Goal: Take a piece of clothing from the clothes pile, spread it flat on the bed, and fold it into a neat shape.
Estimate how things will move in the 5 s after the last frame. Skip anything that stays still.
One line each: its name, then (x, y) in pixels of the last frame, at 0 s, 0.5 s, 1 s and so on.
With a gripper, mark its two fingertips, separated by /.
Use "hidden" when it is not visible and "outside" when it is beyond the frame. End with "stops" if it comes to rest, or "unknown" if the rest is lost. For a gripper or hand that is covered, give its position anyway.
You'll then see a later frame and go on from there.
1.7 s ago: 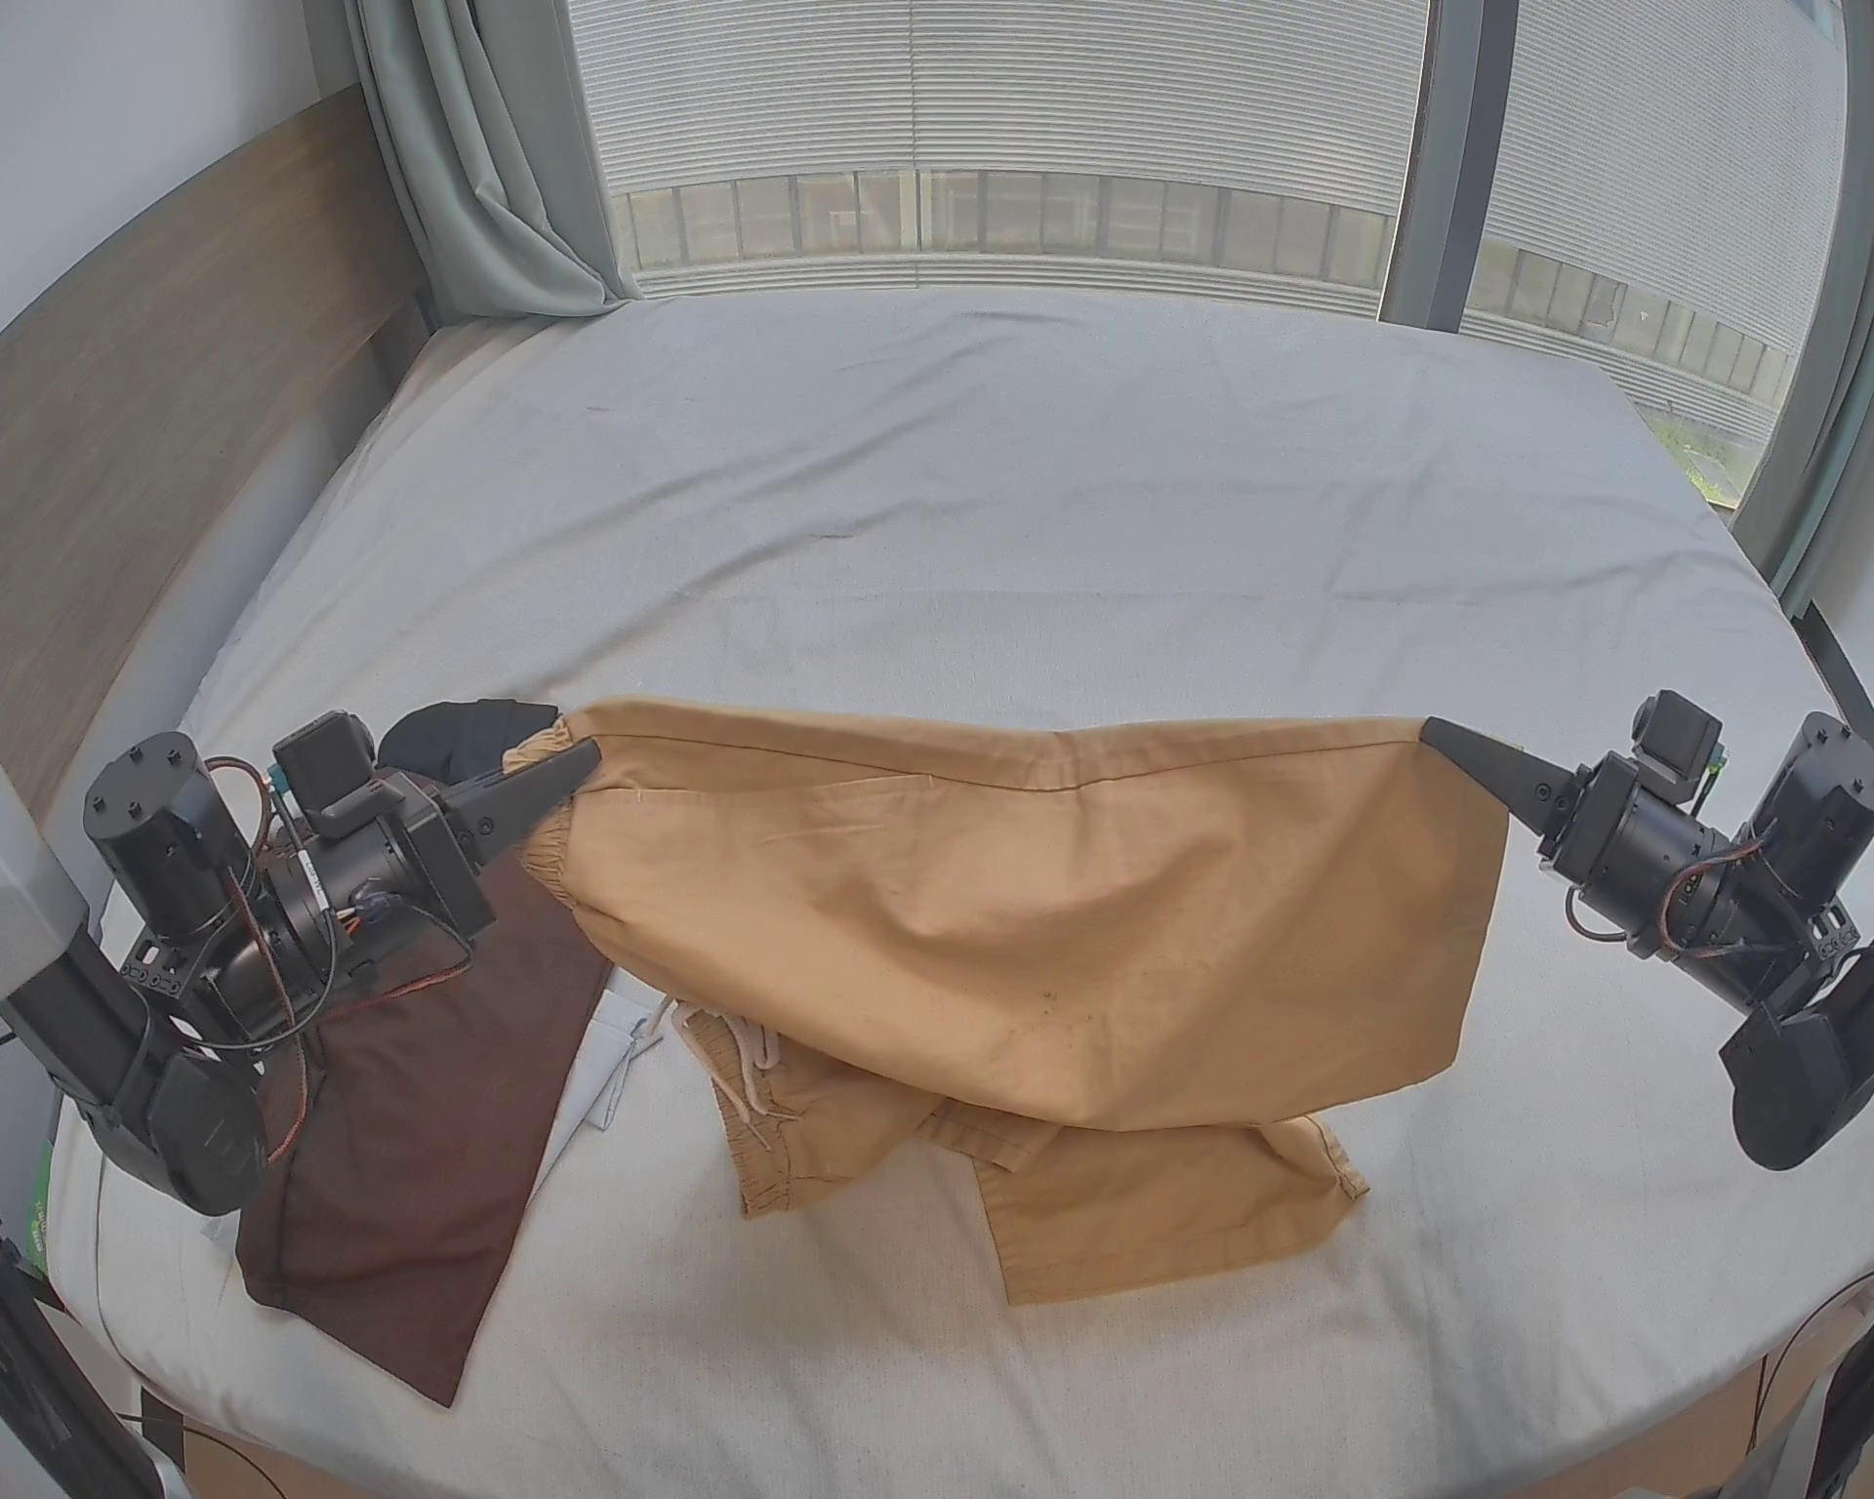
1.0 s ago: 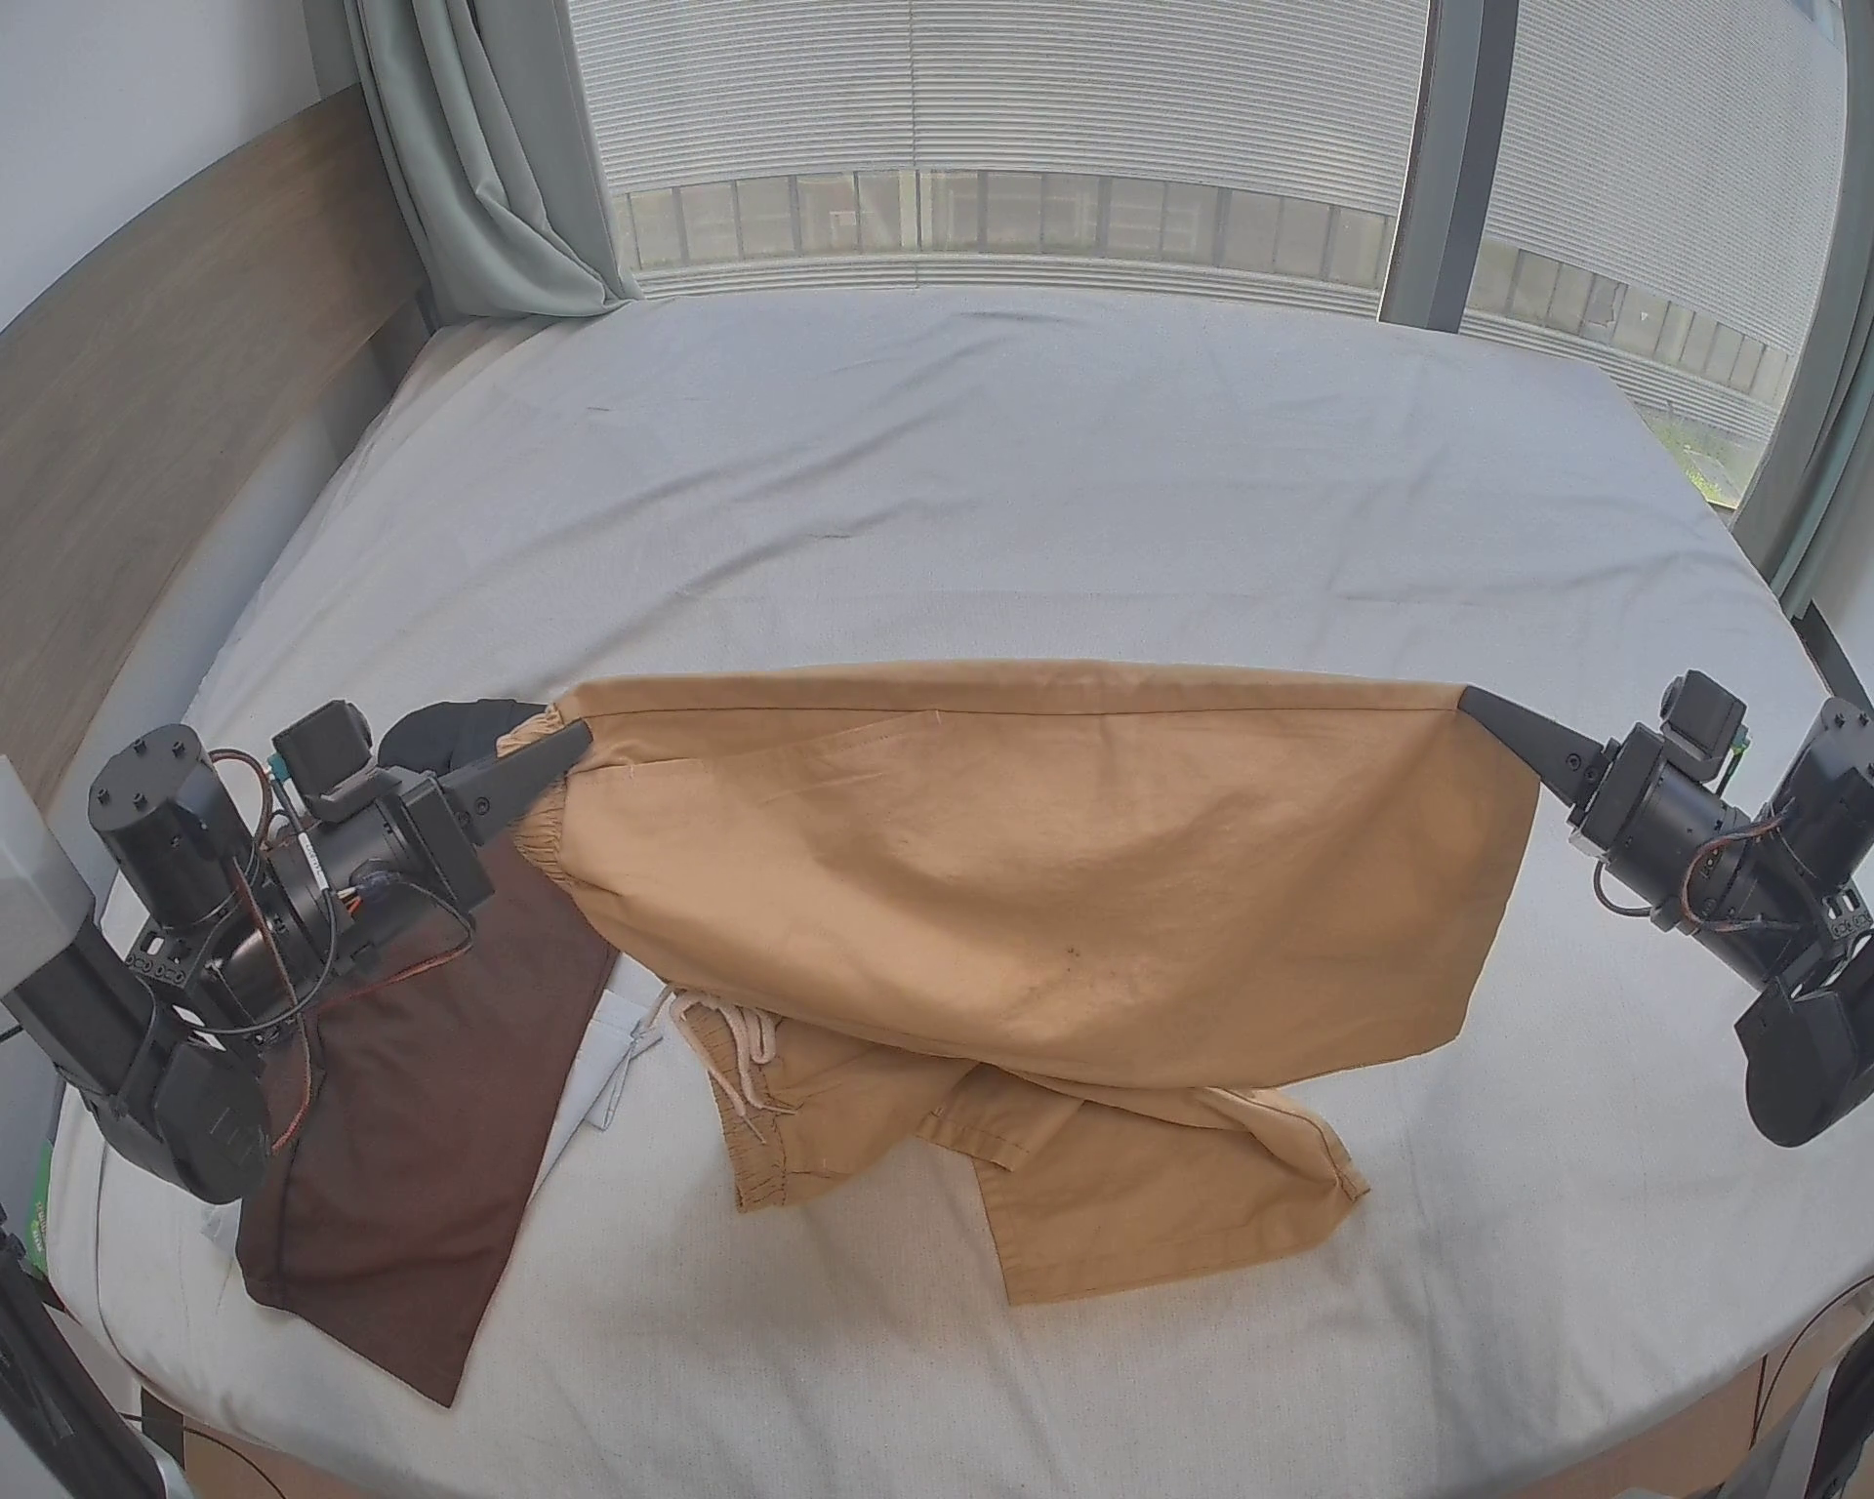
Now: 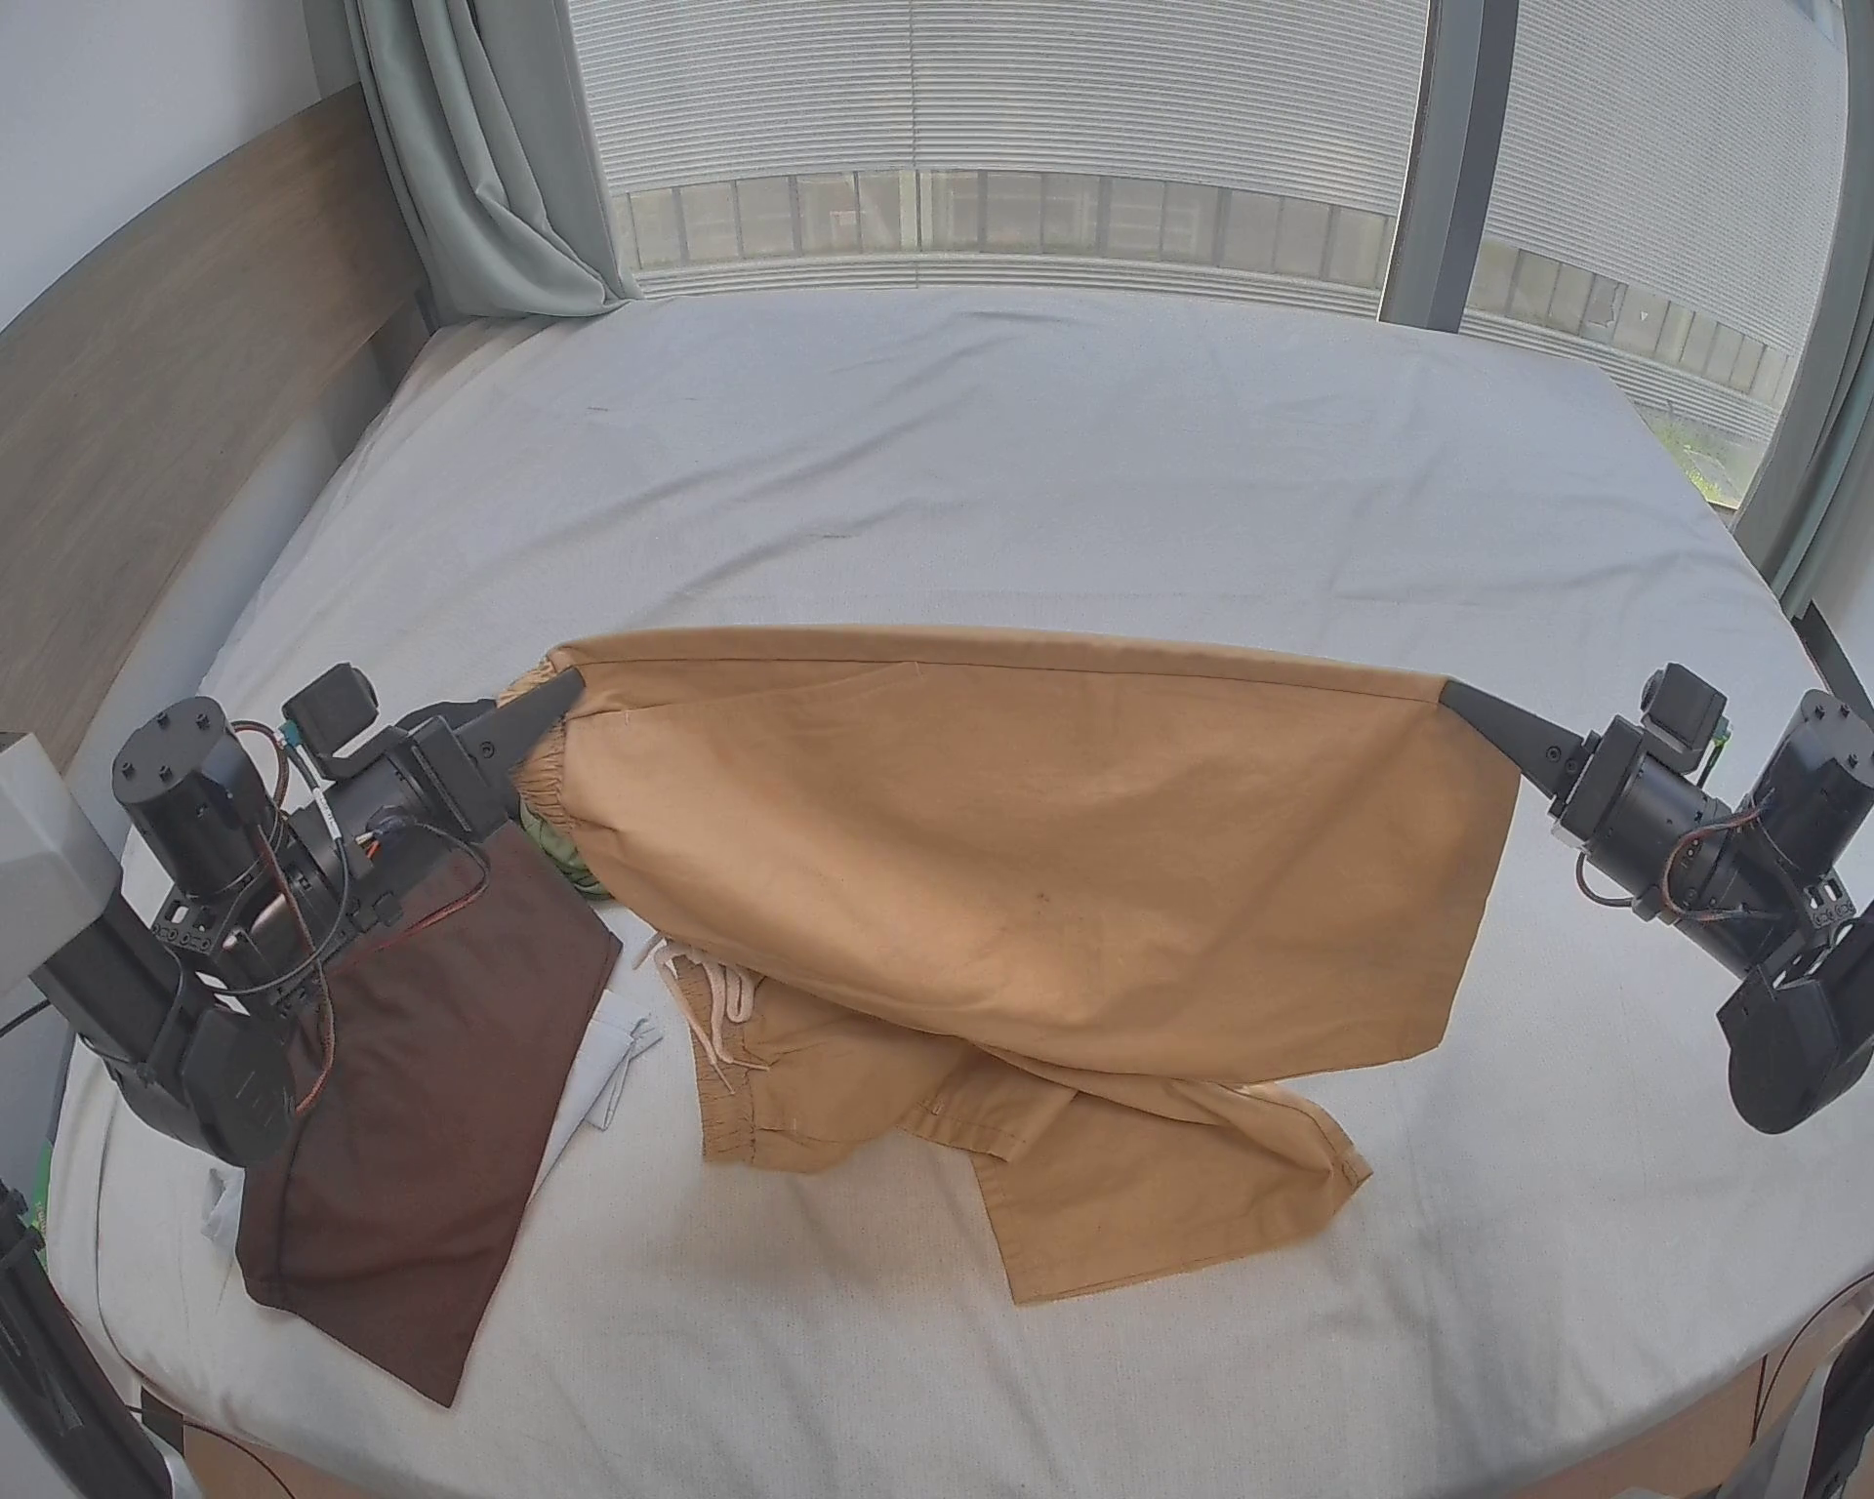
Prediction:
tan drawstring shorts: (1048, 910) (1042, 901) (1036, 892) (1035, 889) (1032, 887) (1031, 889) (1032, 918) (1034, 954) stops
robot's left gripper: (570, 684)/(574, 683) (606, 665)/(610, 663) (641, 654)/(645, 652) (658, 664)/(661, 661) (665, 660)/(668, 657) (675, 661)/(677, 658) (668, 704)/(707, 650) (651, 765)/(696, 701) (600, 860)/(647, 815) (565, 907)/(626, 900) (593, 968)/(668, 969)
robot's right gripper: (1450, 686)/(1450, 688) (1416, 649)/(1417, 651) (1383, 633)/(1385, 636) (1370, 603)/(1371, 605) (1353, 615)/(1355, 617) (1339, 612)/(1340, 614) (1324, 592)/(1353, 630) (1324, 669)/(1358, 714) (1301, 795)/(1351, 822) (1301, 847)/(1357, 857) (1315, 841)/(1372, 851)

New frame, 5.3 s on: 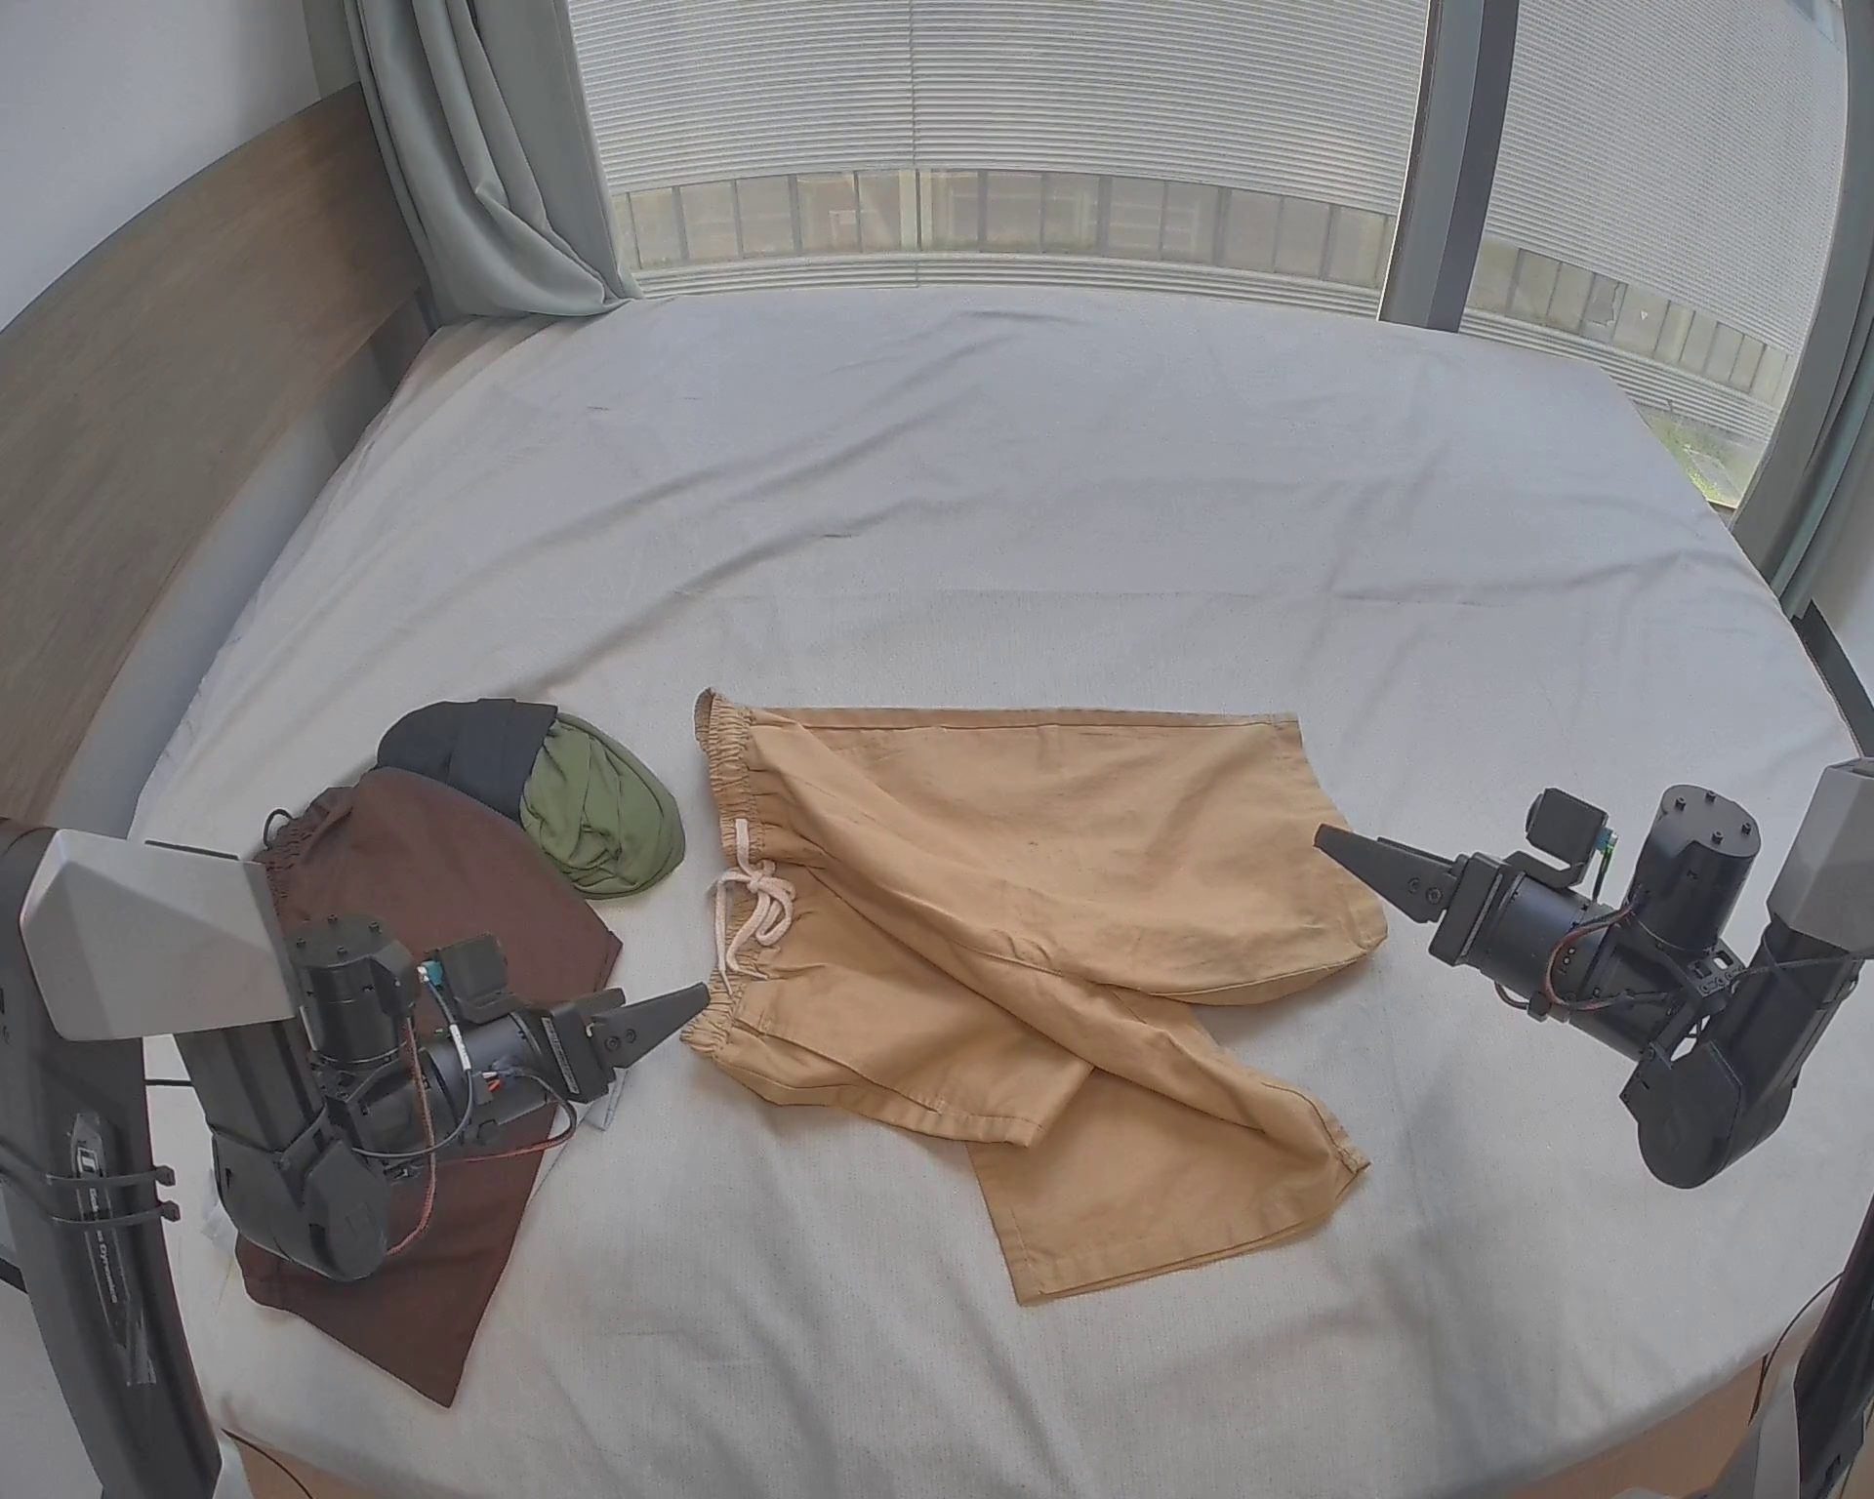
robot's left gripper: (623, 997)/(705, 997) (654, 1023)/(741, 1020) (697, 1031)/(780, 1005) (733, 1046)/(740, 1044) (695, 1129)/(702, 1129) (689, 1116)/(696, 1116) (689, 1108)/(696, 1108) (664, 1102)/(731, 1103) (645, 1089)/(737, 1088) stops
robot's right gripper: (1323, 830)/(1379, 841) (1324, 827)/(1381, 838) (1324, 824)/(1380, 836) (1325, 847)/(1381, 857) (1322, 999)/(1387, 990) (1328, 1113)/(1395, 1112) (1321, 1165)/(1382, 1167) (1315, 1167)/(1374, 1170) (1334, 1159)/(1364, 1162) (1360, 1141)/(1363, 1142) (1402, 1058)/(1404, 1058)

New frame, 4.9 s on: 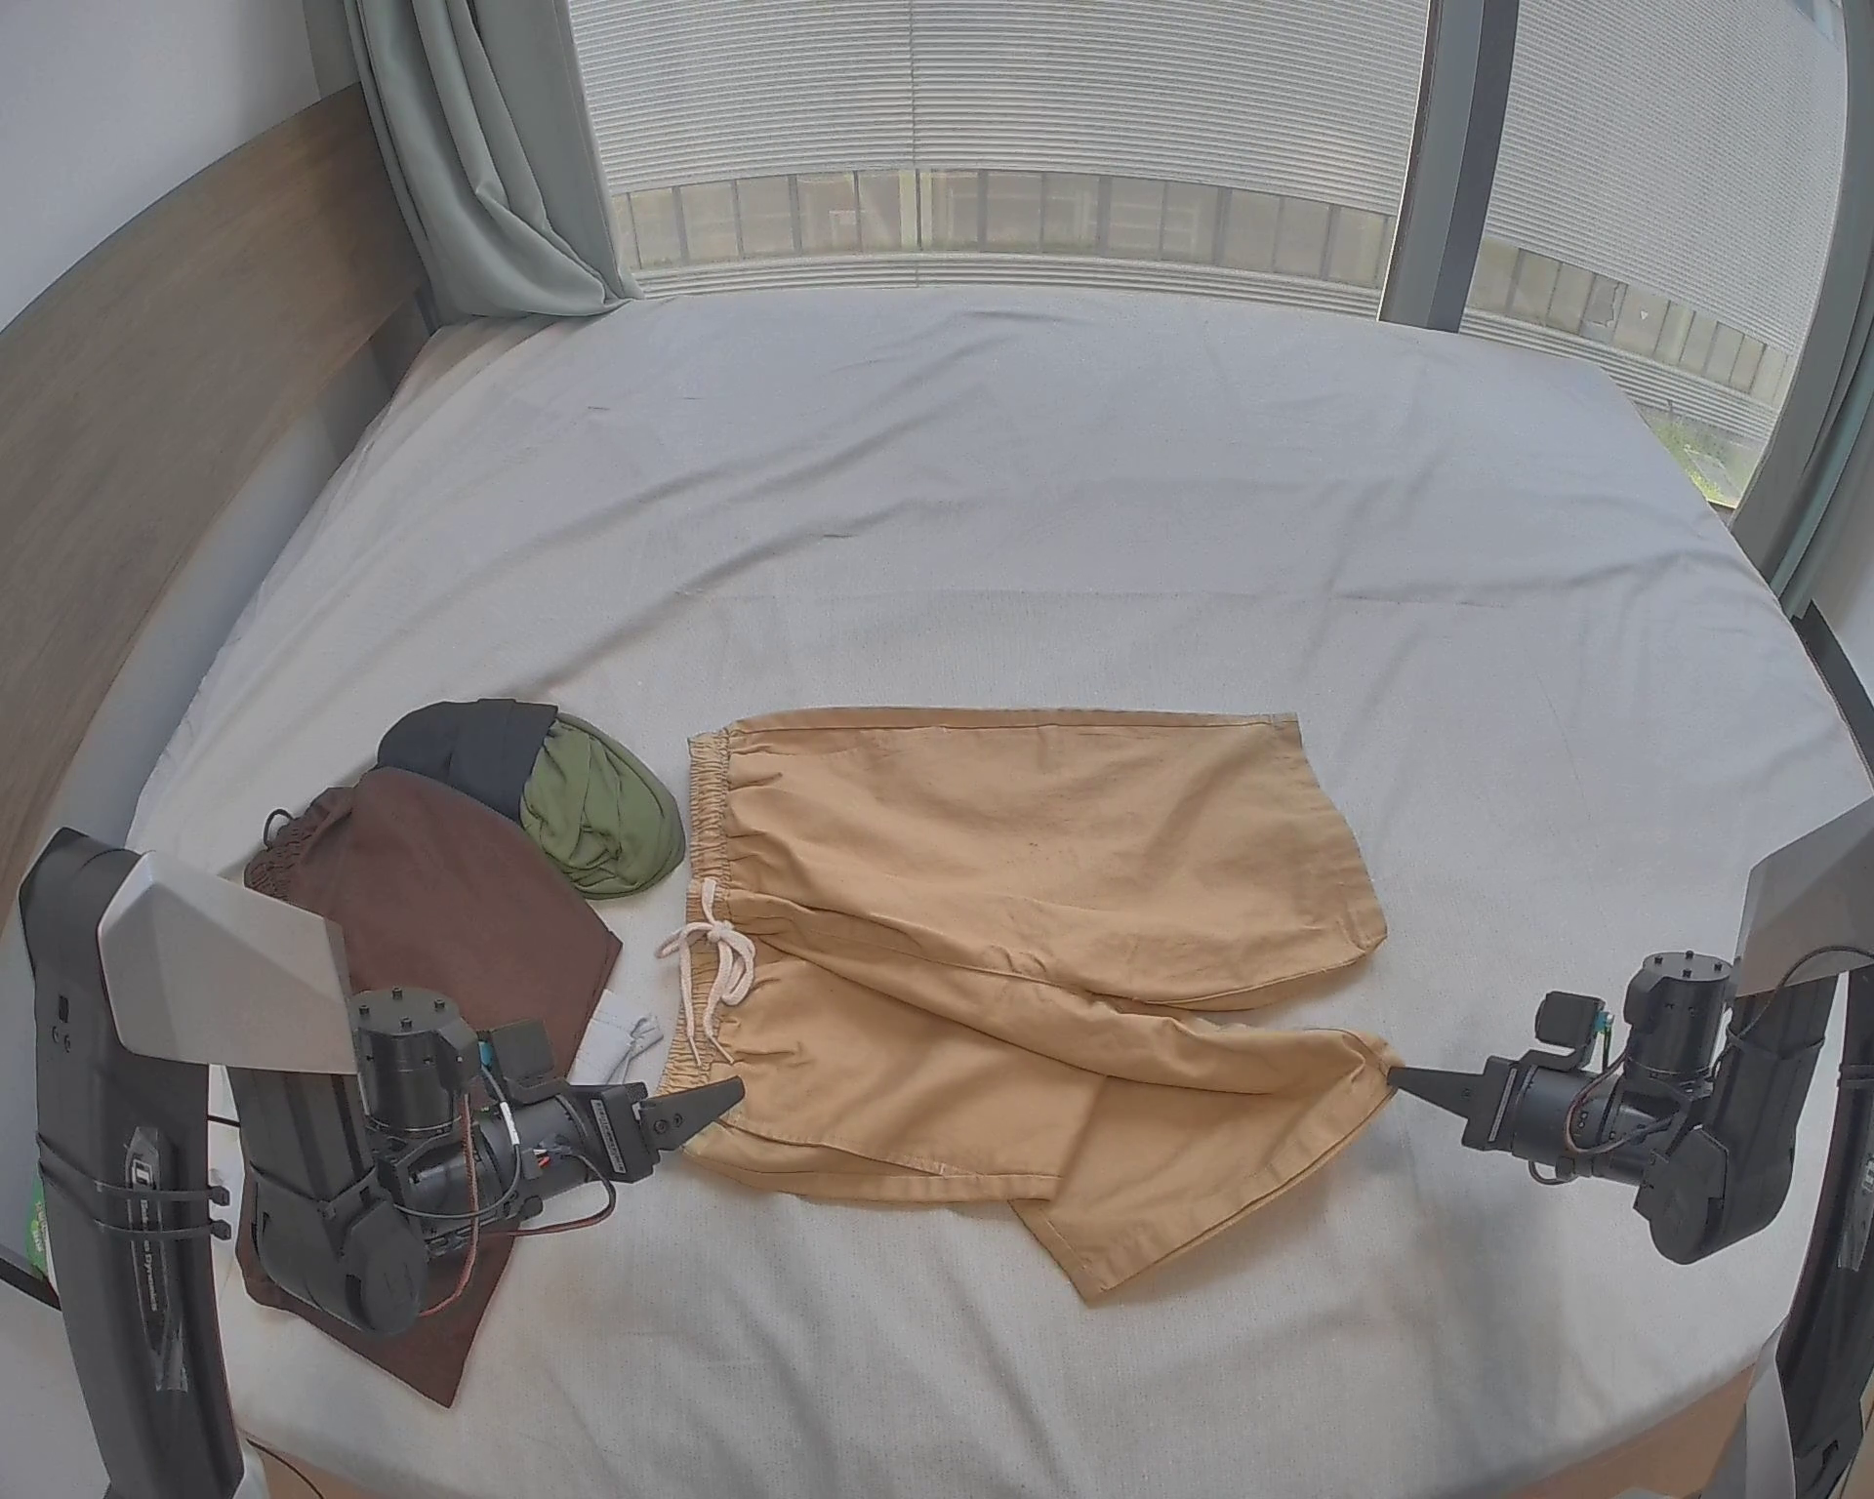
robot's right gripper: (1395, 1070)/(1398, 1070) (1409, 971)/(1412, 972) (1356, 940)/(1359, 941) (1368, 931)/(1371, 932) (1356, 933)/(1389, 941) (1318, 1053)/(1387, 1045) (1270, 1134)/(1340, 1119) (1210, 1197)/(1283, 1175) (1171, 1222)/(1247, 1198) (1210, 1225)/(1225, 1221) (1287, 1192)/(1291, 1192)

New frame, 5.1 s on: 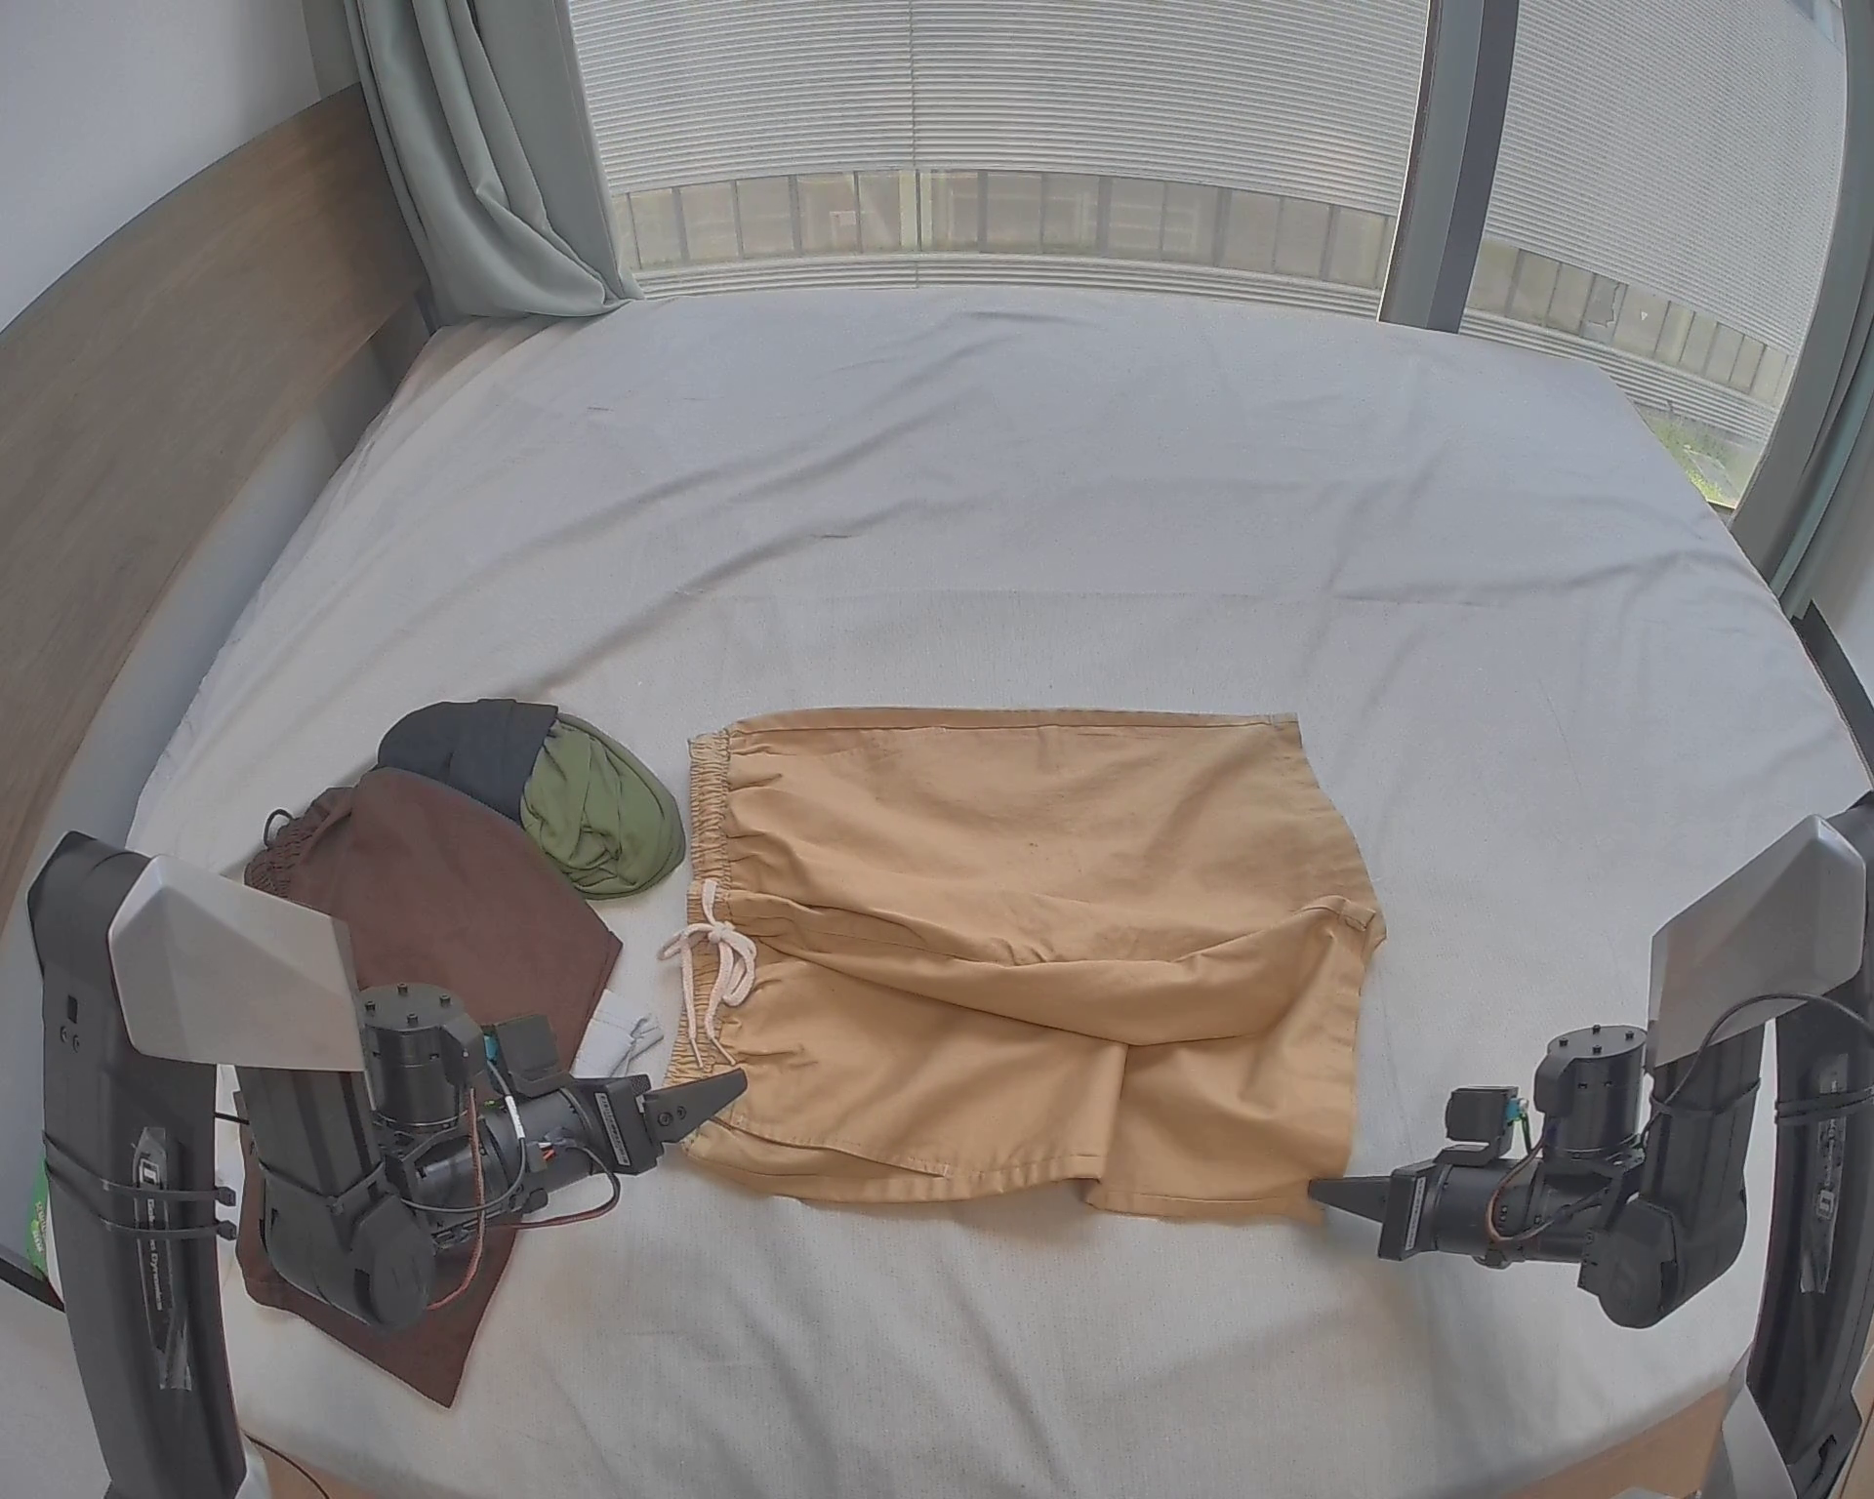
tan drawstring shorts: (1031, 960) (1034, 963) (1034, 963) (1034, 966) (1037, 995) (1037, 1010) (1037, 1025) stops
robot's left gripper: (650, 1083)/(743, 1082) (655, 1079)/(747, 1079) (660, 1105)/(751, 1103) (698, 1112)/(705, 1112) (674, 1165)/(682, 1165) (669, 1205)/(676, 1205) (636, 1191)/(725, 1192) (640, 1202)/(730, 1205) (680, 1207)/(688, 1207) (681, 1203)/(688, 1204) (666, 1218)/(672, 1218)
robot's right gripper: (1312, 1184)/(1316, 1184) (1353, 1180)/(1357, 1179) (1353, 1176)/(1356, 1176) (1355, 1182)/(1358, 1181) (1386, 1214)/(1389, 1212) (1403, 1236)/(1407, 1234) (1366, 1255)/(1424, 1223) (1361, 1267)/(1423, 1219) (1354, 1275)/(1414, 1227) (1374, 1261)/(1384, 1252) (1389, 1254)/(1393, 1252)

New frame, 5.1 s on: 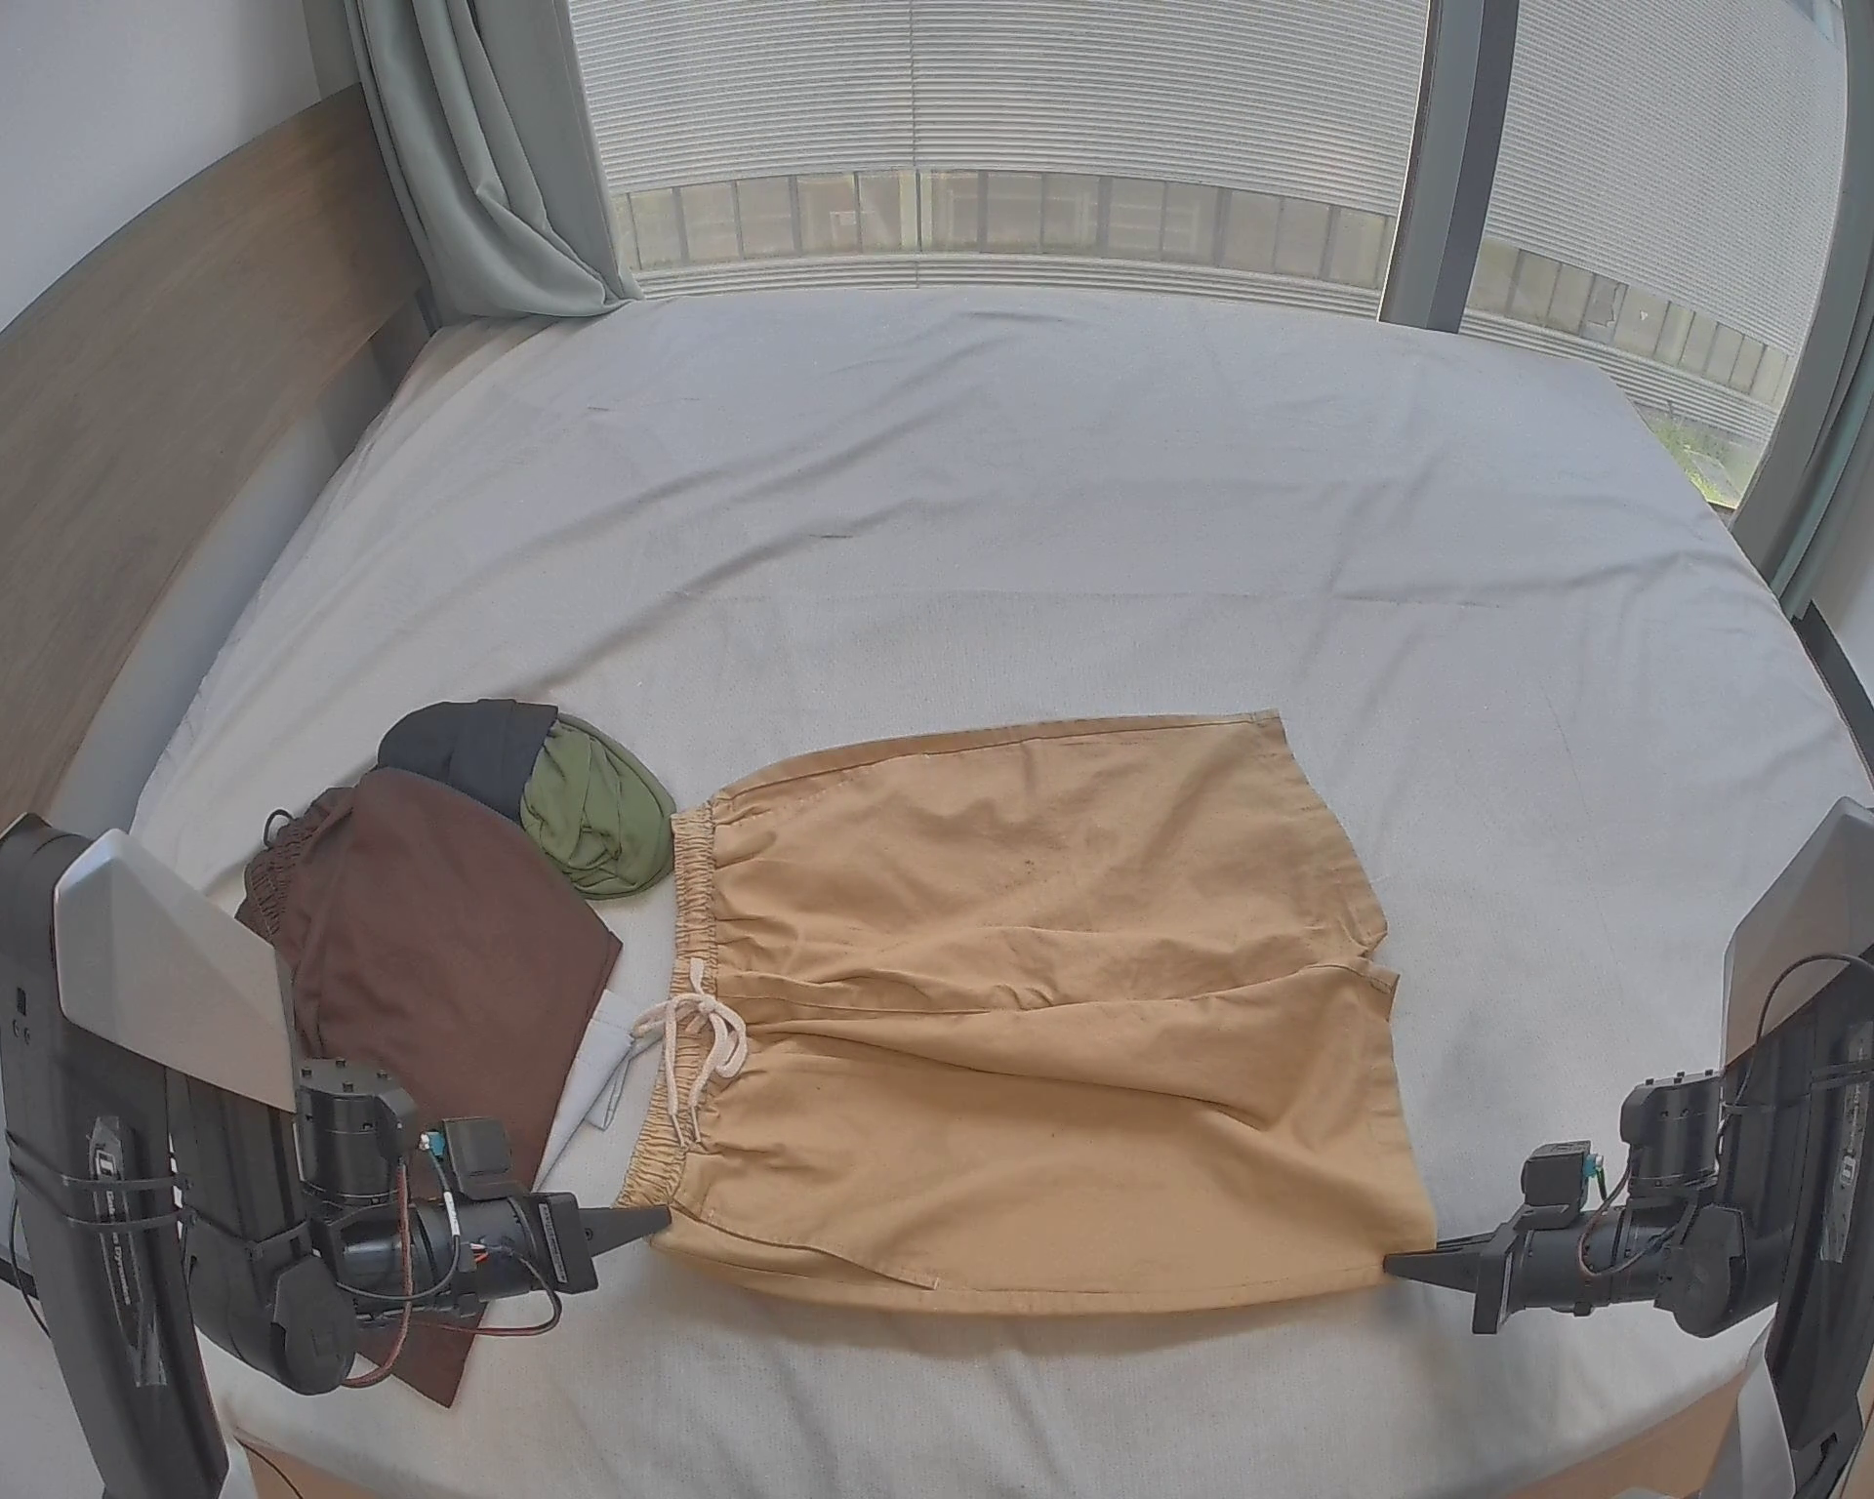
tan drawstring shorts: (1037, 1031) (1040, 1045) (1040, 1031) (1042, 1009) (1045, 988) (1042, 966) (1038, 943) (1037, 916) (1040, 902) stops
robot's left gripper: (659, 1220)/(665, 1220) (655, 1253)/(662, 1254) (663, 1202)/(669, 1202) (660, 1090)/(666, 1089) (645, 1037)/(651, 1036) (634, 1015)/(639, 1013) (631, 991)/(636, 989) (628, 969)/(633, 967) (629, 948)/(634, 945) (625, 916)/(629, 913) (628, 887)/(633, 883)
robot's right gripper: (1390, 1258)/(1393, 1255) (1399, 1284)/(1403, 1280) (1410, 1229)/(1413, 1225) (1420, 1162)/(1423, 1158) (1423, 1148)/(1426, 1143) (1432, 1129)/(1435, 1125) (1450, 1041)/(1452, 1037) (1458, 961)/(1460, 959) (1456, 899)/(1459, 898) (1464, 850)/(1466, 849) (1457, 814)/(1460, 813)

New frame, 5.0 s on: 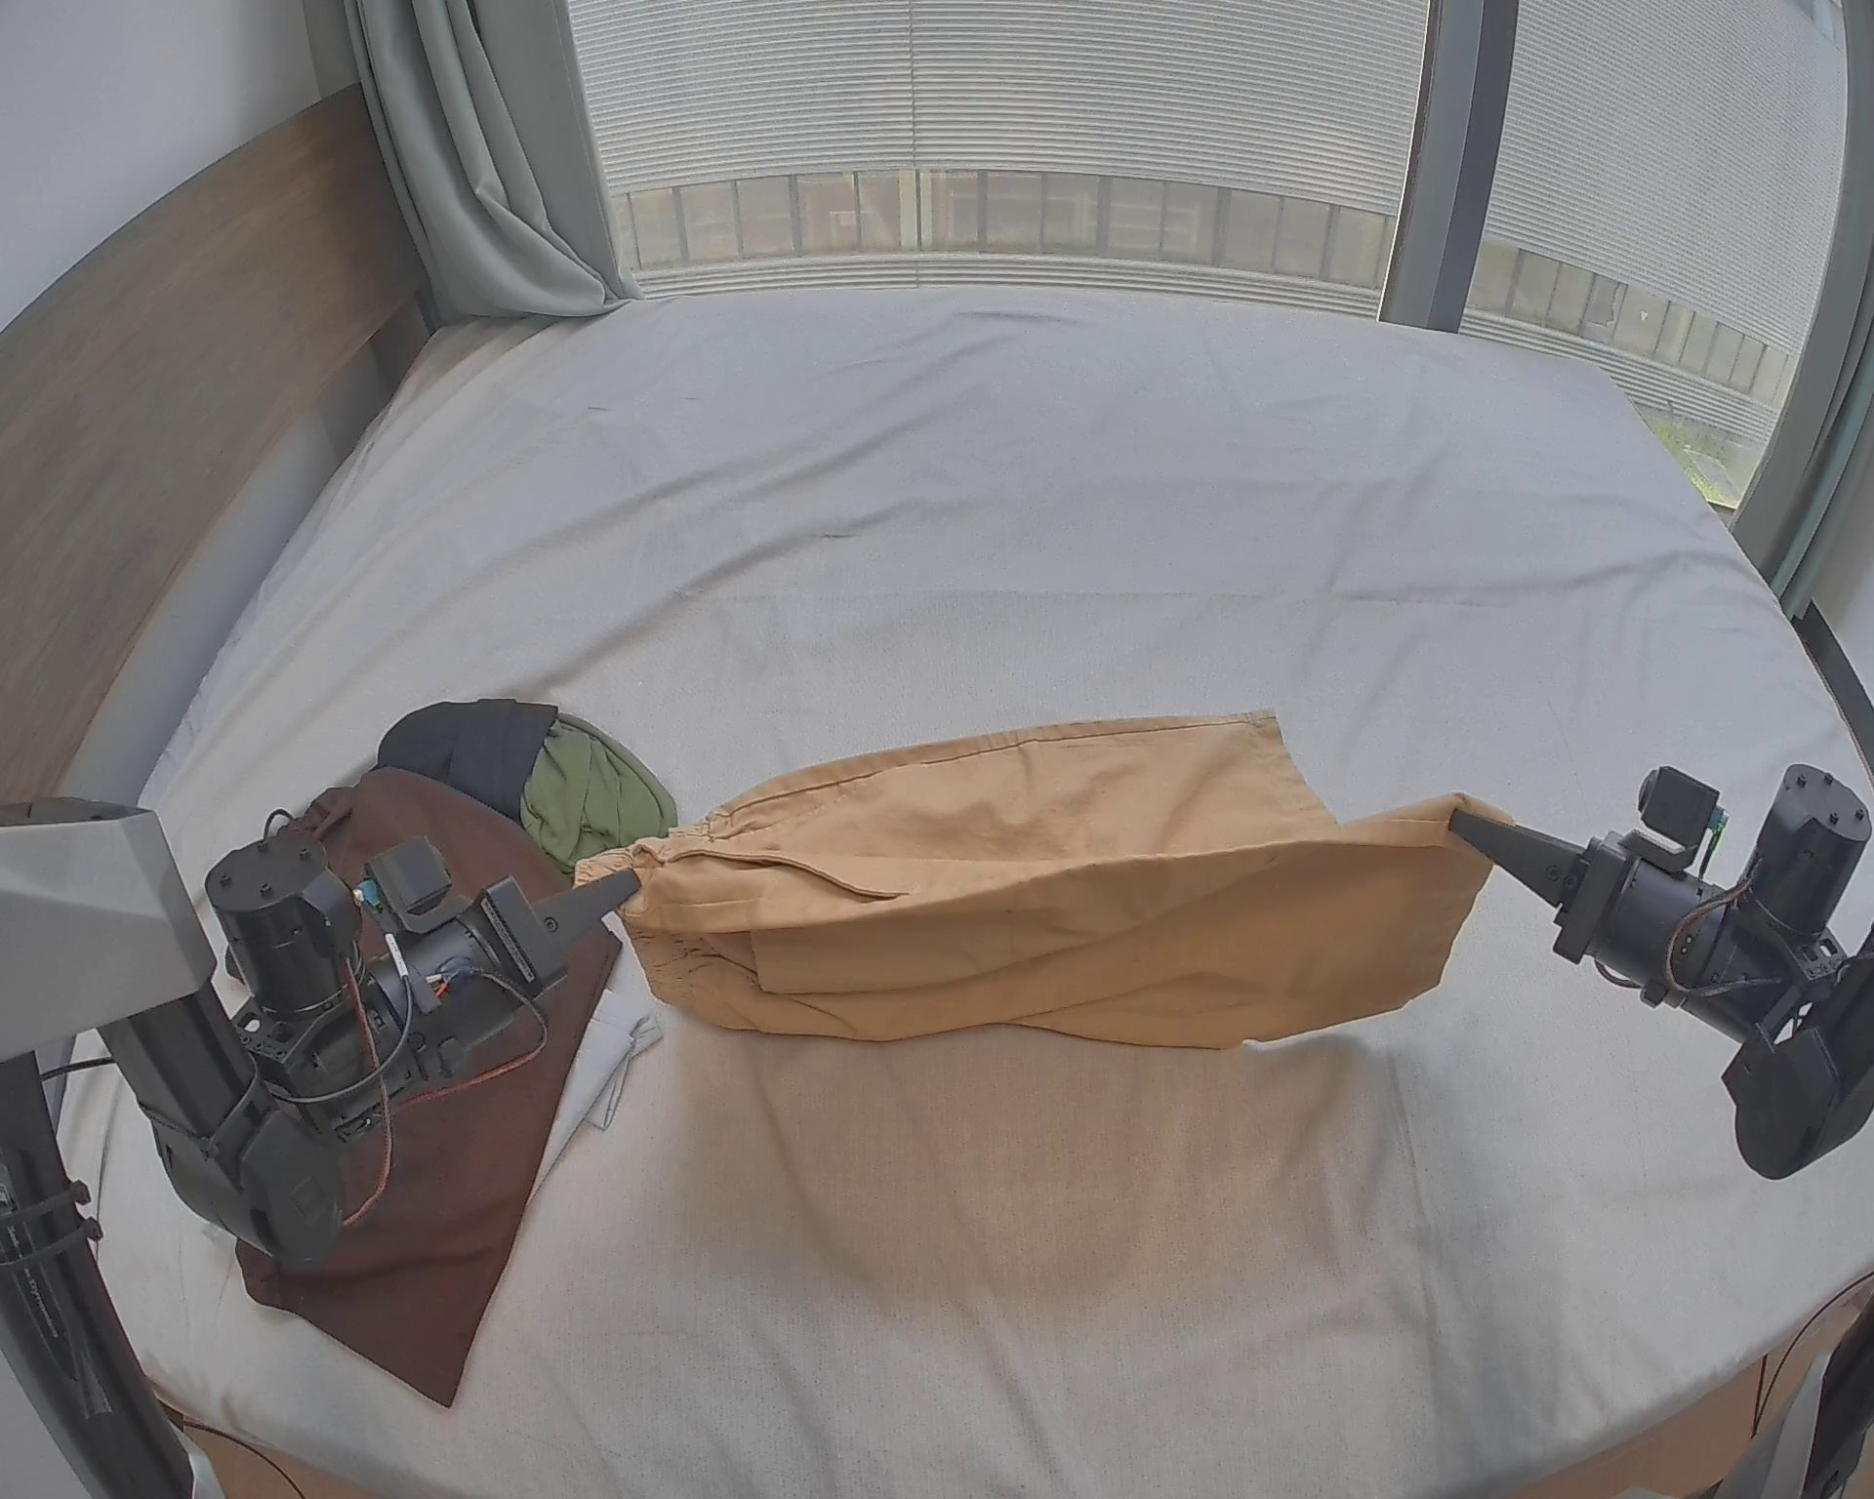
robot's left gripper: (628, 887)/(633, 883) (636, 849)/(641, 845) (664, 829)/(669, 824) (684, 801)/(689, 796) (694, 816)/(699, 811) (685, 821)/(691, 815) (636, 821)/(697, 755) (626, 771)/(680, 701) (574, 793)/(668, 828) (557, 819)/(660, 908) (555, 831)/(658, 922)
robot's right gripper: (1457, 814)/(1460, 813) (1423, 773)/(1426, 773) (1400, 734)/(1403, 735) (1365, 696)/(1367, 698) (1338, 715)/(1341, 717) (1317, 722)/(1329, 728) (1286, 699)/(1319, 744) (1294, 756)/(1317, 807) (1283, 789)/(1315, 812) (1265, 844)/(1303, 860) (1232, 917)/(1277, 933)

